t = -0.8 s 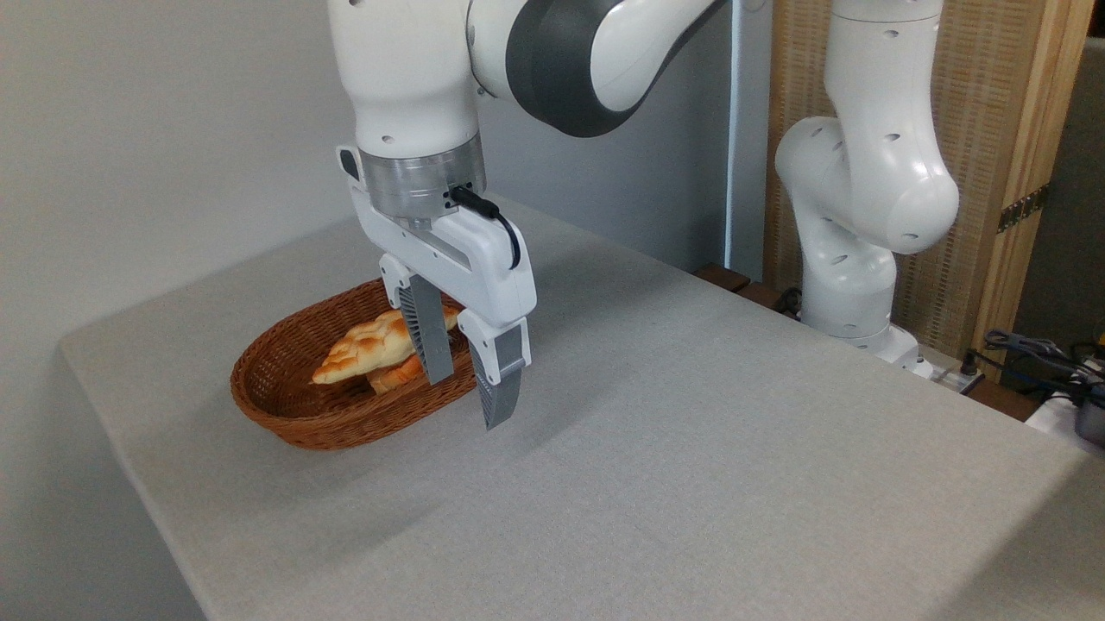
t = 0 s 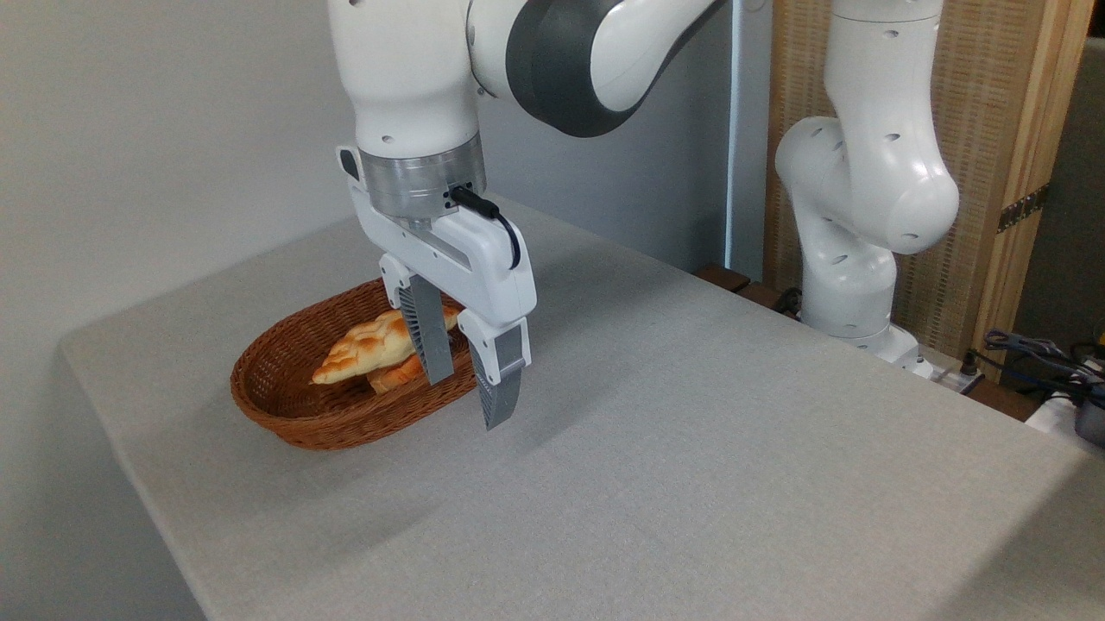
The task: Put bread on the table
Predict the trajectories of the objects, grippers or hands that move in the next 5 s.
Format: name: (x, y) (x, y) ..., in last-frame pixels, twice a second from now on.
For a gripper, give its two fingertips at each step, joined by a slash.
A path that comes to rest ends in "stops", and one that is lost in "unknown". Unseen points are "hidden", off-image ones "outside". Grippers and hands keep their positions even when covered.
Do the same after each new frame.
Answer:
robot gripper: (440, 379)/(497, 424) (440, 379)/(497, 424) (440, 379)/(497, 424) (440, 379)/(497, 424) (438, 378)/(495, 423) (417, 361)/(473, 406) (373, 321)/(425, 361) (374, 315)/(417, 353) (379, 320)/(411, 347) (381, 323)/(403, 342) (367, 315)/(387, 333)

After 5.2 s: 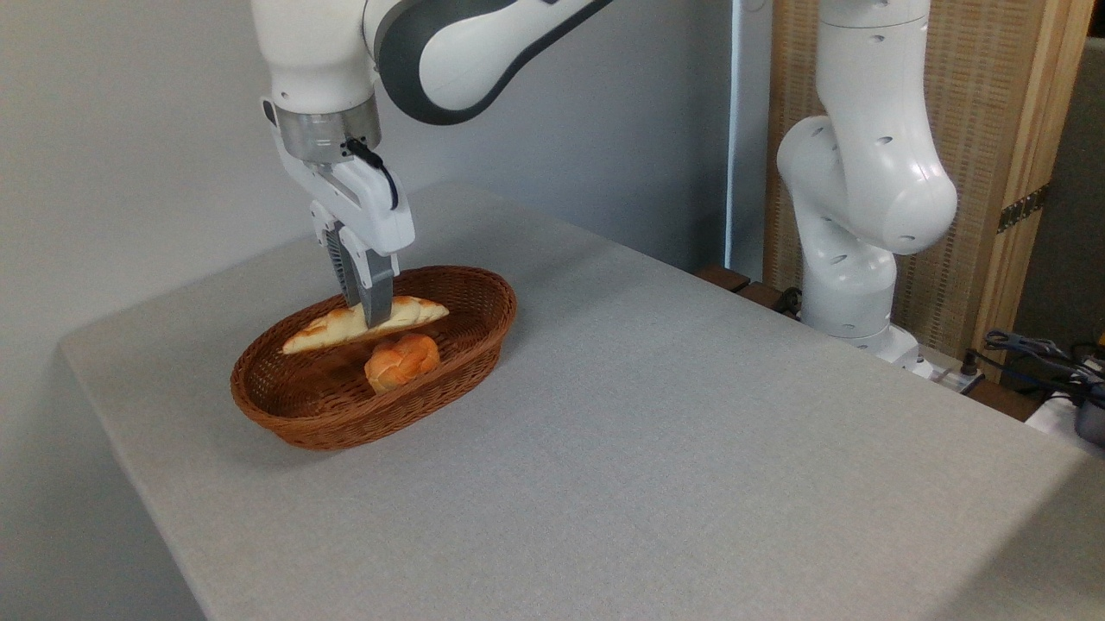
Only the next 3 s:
long braided bread: (363, 323) (416, 371) (464, 423) (492, 500) (494, 519) stops
robot gripper: (357, 309)/(378, 326) (411, 352)/(435, 371) (456, 400)/(482, 419) (439, 390)/(501, 433) (423, 381)/(485, 424) (399, 369)/(461, 416) (399, 369)/(461, 416)

